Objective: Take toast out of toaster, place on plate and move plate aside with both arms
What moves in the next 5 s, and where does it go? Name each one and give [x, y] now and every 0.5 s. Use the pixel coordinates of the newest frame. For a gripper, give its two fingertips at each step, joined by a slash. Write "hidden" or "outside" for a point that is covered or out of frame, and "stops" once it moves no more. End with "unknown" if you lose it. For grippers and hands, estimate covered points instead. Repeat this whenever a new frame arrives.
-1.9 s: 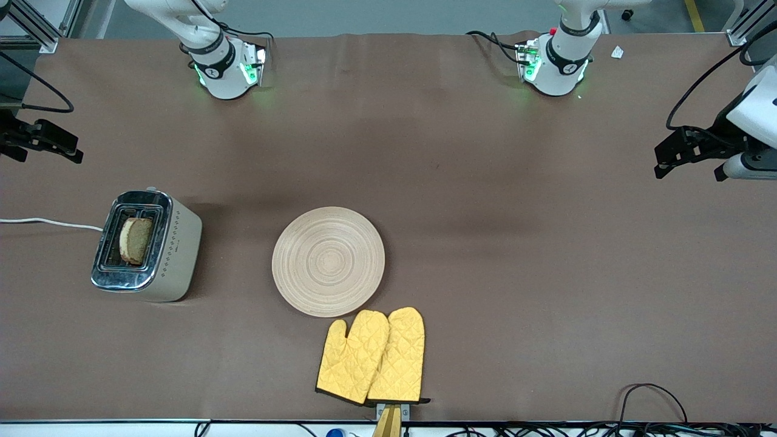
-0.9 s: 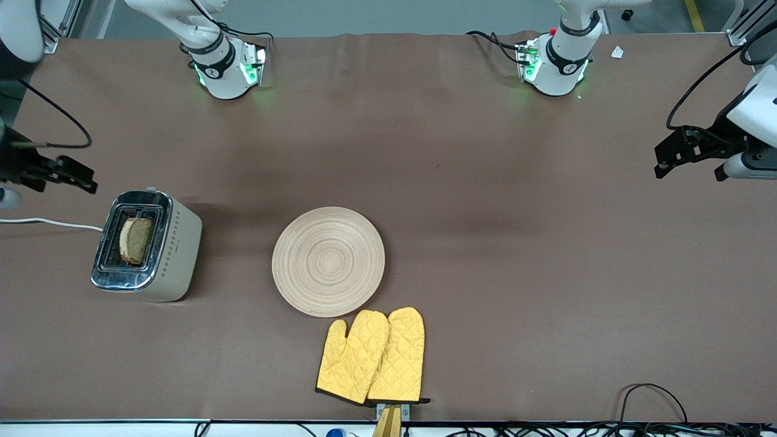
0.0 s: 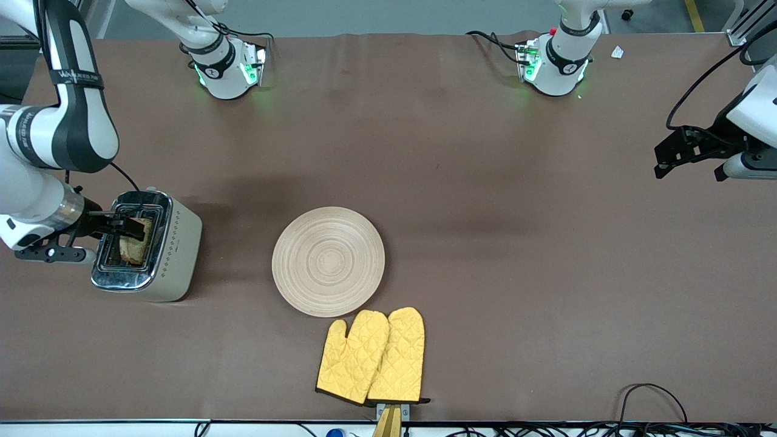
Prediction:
slice of toast: [138, 240] [138, 240] [130, 236] [142, 228] [203, 223] [284, 232] [346, 240] [335, 251] [320, 258] [308, 260] [306, 260]
robot's left gripper: [659, 174]/[714, 177] [659, 174]/[714, 177] [659, 174]/[714, 177] [659, 174]/[714, 177] [659, 174]/[714, 177] [659, 174]/[714, 177] [658, 174]/[713, 177] [654, 174]/[709, 177] [649, 176]/[703, 179] [642, 175]/[693, 178] [625, 174]/[674, 178]
robot's right gripper: [101, 235]/[140, 237] [118, 237]/[136, 238] [120, 238]/[124, 238] [114, 219]/[119, 218] [191, 217]/[195, 217] [276, 234]/[279, 234] [335, 233]/[338, 233] [325, 246]/[328, 246] [296, 258]/[300, 258] [287, 254]/[290, 254] [269, 256]/[290, 257]

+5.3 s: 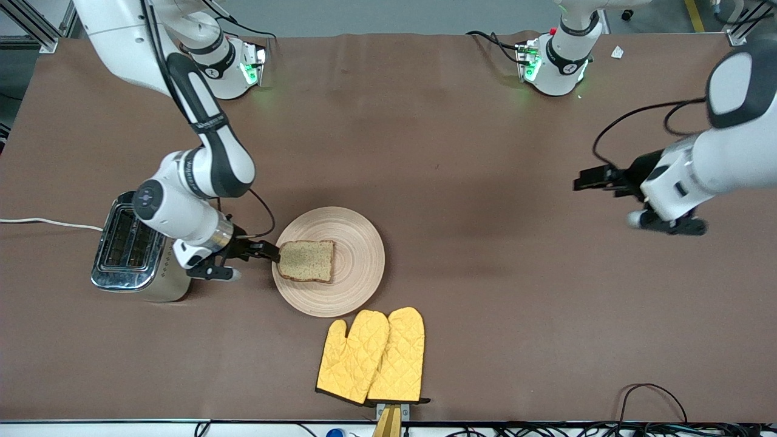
slice of toast: [306, 261] [306, 261] [306, 261] [306, 261] [306, 261] [308, 264] [343, 259] [405, 251] [472, 249] [539, 246] [539, 246]
round wooden plate: [328, 261] [328, 261] [328, 261] [328, 261] [327, 261] [330, 264] [366, 261] [430, 254] [497, 252] [564, 249] [562, 250]
robot's left gripper: [576, 186]/[614, 192] [482, 222]/[507, 227] [409, 246]/[428, 249] [368, 256]/[388, 257] [364, 259]/[379, 261] [369, 263]/[371, 263] [398, 269]/[400, 270] [507, 268]/[508, 269] [591, 261]/[591, 262] [609, 256]/[610, 257] [613, 257]/[615, 261]
robot's right gripper: [249, 258]/[278, 259] [200, 247]/[231, 248] [117, 223]/[149, 223] [46, 177]/[89, 175] [39, 164]/[85, 164] [61, 158]/[109, 160] [25, 155]/[76, 160] [28, 156]/[78, 159] [34, 156]/[84, 158] stops

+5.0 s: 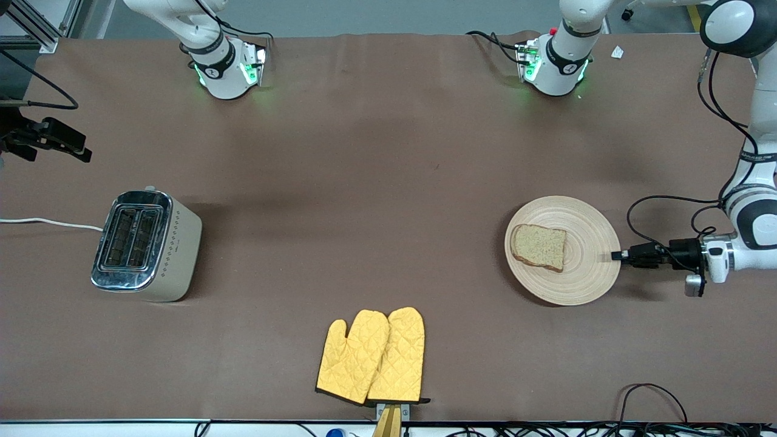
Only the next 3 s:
robot's left gripper: [613, 257]/[614, 261] [653, 264]/[670, 283] [676, 263]/[710, 280] [662, 228]/[709, 238] [639, 184]/[694, 190] [651, 187]/[706, 192] [657, 177]/[714, 183]
robot's right gripper: [37, 157]/[88, 158] [32, 155]/[83, 157] [27, 157]/[80, 155] [22, 151]/[73, 151] stops

